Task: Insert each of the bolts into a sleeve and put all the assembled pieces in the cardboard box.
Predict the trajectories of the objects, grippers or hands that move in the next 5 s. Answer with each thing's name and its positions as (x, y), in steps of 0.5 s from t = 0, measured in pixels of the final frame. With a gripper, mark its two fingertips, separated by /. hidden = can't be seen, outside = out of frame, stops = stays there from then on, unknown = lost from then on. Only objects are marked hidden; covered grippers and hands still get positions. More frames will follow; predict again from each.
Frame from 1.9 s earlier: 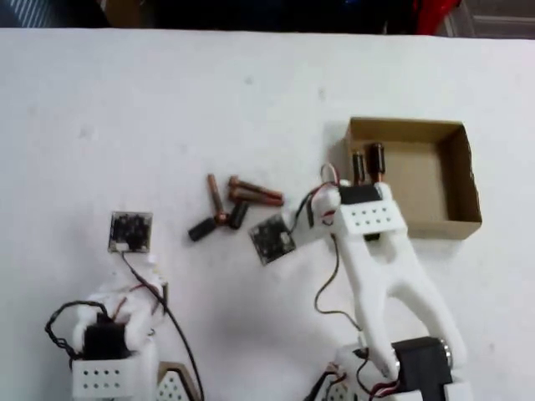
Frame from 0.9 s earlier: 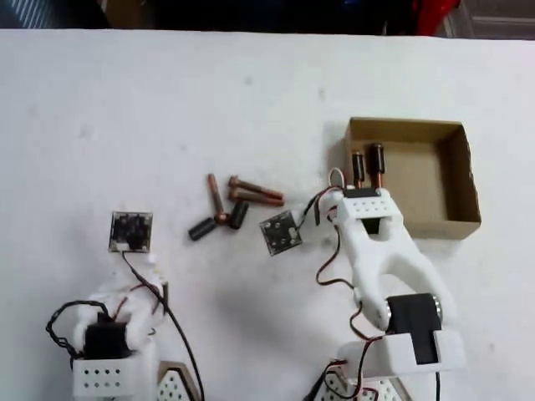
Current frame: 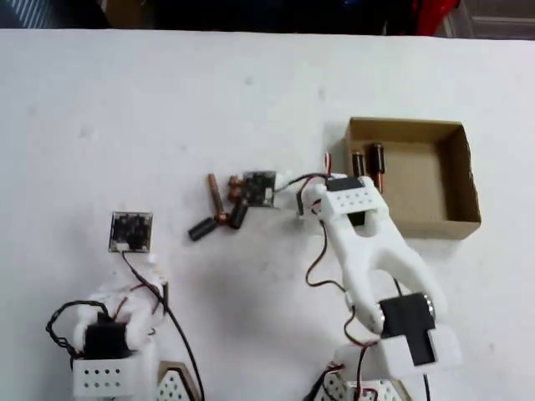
right gripper: (322, 221)/(323, 203) (312, 226)/(320, 208) (303, 232)/(316, 213) (297, 238)/(316, 220) (293, 242)/(313, 224) (291, 243)/(309, 227) (293, 241)/(307, 228) (297, 233)/(310, 221) (300, 221)/(314, 209) (300, 210)/(316, 198) (300, 209)/(318, 198)

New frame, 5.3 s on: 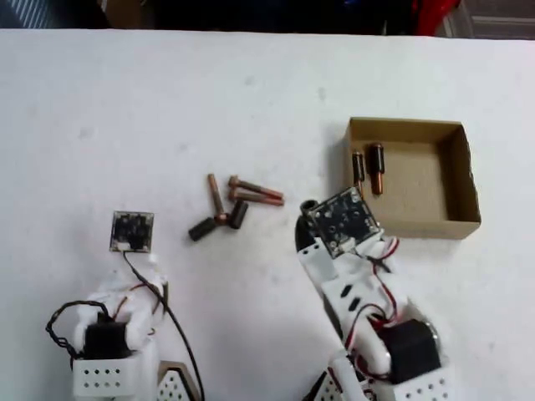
black sleeve: (314, 217) (303, 195) (306, 197) (307, 200) (301, 194) (294, 187) (294, 195) (293, 202) stops
left gripper: (125, 301)/(135, 301) (128, 297)/(137, 301) (128, 297)/(137, 301) (130, 286)/(140, 290) (137, 259)/(146, 263) (143, 231)/(153, 236) (147, 212)/(157, 217) (150, 192)/(161, 198) (174, 187)/(198, 191) (192, 192)/(221, 193) (204, 196)/(230, 193)
right gripper: (301, 217)/(320, 207) (290, 195)/(310, 185) (292, 195)/(313, 188) (294, 198)/(314, 190) (288, 191)/(308, 183) (282, 185)/(302, 176) (281, 192)/(301, 184) (281, 200)/(301, 192) stops

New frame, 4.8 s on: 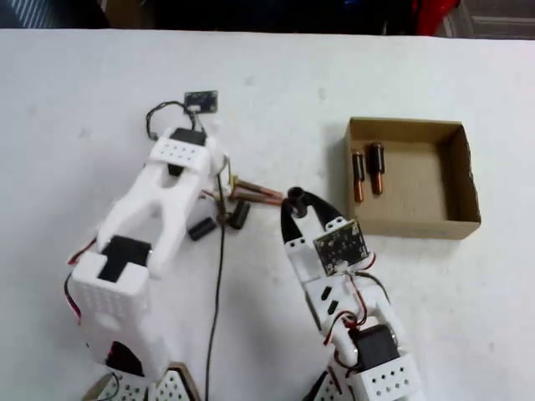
copper bolt: (217, 200) (223, 197) (222, 198) (221, 198) (220, 199) (213, 197) (200, 186) (182, 172) (154, 169) (117, 183) hidden
black sleeve: (239, 215) (245, 216) (243, 216) (247, 217) (251, 219) stops
left gripper: (200, 197)/(227, 195) (211, 193)/(234, 190) (212, 206)/(239, 202) (213, 204)/(238, 201) (213, 203)/(238, 200) (207, 200)/(225, 198) (194, 188)/(207, 188) (176, 172)/(187, 175) (147, 167)/(157, 174) (111, 185)/(120, 193) (112, 207)/(120, 216)

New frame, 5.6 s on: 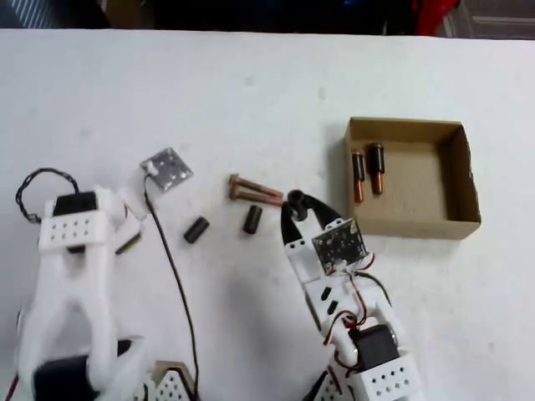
copper bolt: hidden hidden (152, 215) (155, 218) (158, 226) stops
left gripper: (115, 233)/(121, 242) (131, 221)/(137, 232) (144, 212)/(149, 223) (144, 216)/(148, 227) (146, 222)/(148, 235) (145, 218)/(147, 234) (139, 198)/(146, 212) (139, 202)/(151, 213) (138, 206)/(156, 213) (137, 211)/(159, 214) (136, 219)/(158, 217)

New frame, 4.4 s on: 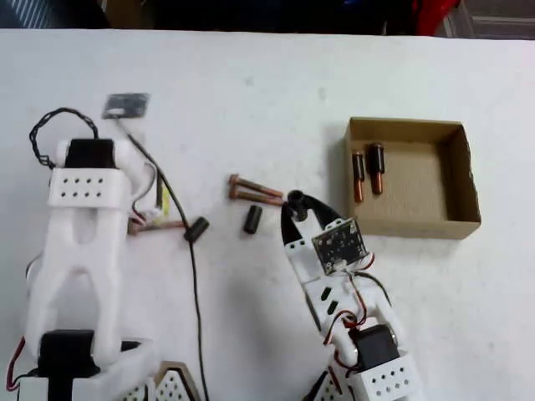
black sleeve: (298, 206) (298, 206) (298, 206) (298, 206) (298, 206) (298, 206) (297, 206) (293, 206) (288, 206) (275, 209) (269, 210)
copper bolt: (157, 226) (158, 227) (158, 228) (159, 229) (157, 231) (154, 233) (151, 232) (166, 219) (181, 206) (196, 188) (210, 153)
left gripper: (137, 210)/(160, 213) (136, 217)/(158, 217) (135, 225)/(156, 220) (134, 233)/(155, 224) (135, 232)/(153, 223) (135, 231)/(150, 222) (137, 223)/(151, 217) (155, 207)/(168, 203) (172, 190)/(186, 190) (189, 165)/(202, 166) (202, 134)/(217, 135)
right gripper: (284, 202)/(305, 195) (284, 202)/(305, 195) (284, 202)/(305, 195) (284, 202)/(305, 195) (284, 202)/(305, 195) (284, 202)/(305, 195) (283, 202)/(304, 196) (280, 204)/(300, 196) (276, 205)/(295, 196) (261, 209)/(280, 197) (256, 210)/(276, 198)

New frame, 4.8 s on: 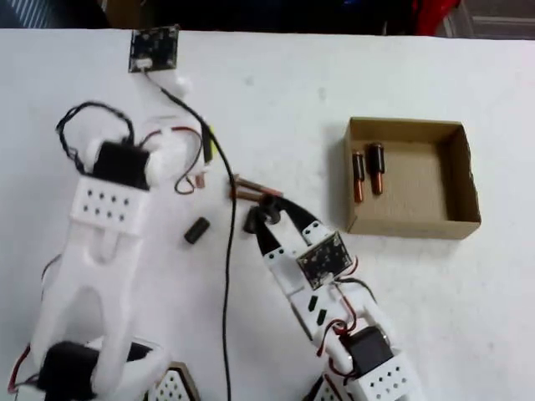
copper bolt: (197, 170) (228, 127) (233, 143) (246, 161) (258, 171) (260, 174) (262, 182) (265, 198) (267, 206) (272, 213) (280, 210)
left gripper: (190, 145)/(204, 146) (220, 118)/(237, 118) (224, 133)/(243, 131) (235, 149)/(257, 149) (246, 156)/(269, 160) (248, 159)/(271, 162) (250, 167)/(273, 171) (253, 183)/(275, 188) (251, 187)/(277, 193) (242, 173)/(282, 188) (222, 152)/(256, 161)
right gripper: (257, 210)/(276, 197) (256, 211)/(275, 199) (256, 211)/(275, 199) (256, 211)/(275, 199) (256, 211)/(275, 199) (256, 211)/(275, 199) (256, 212)/(275, 199) (255, 213)/(274, 200) (255, 213)/(274, 200) (257, 212)/(277, 200) (266, 208)/(287, 198)

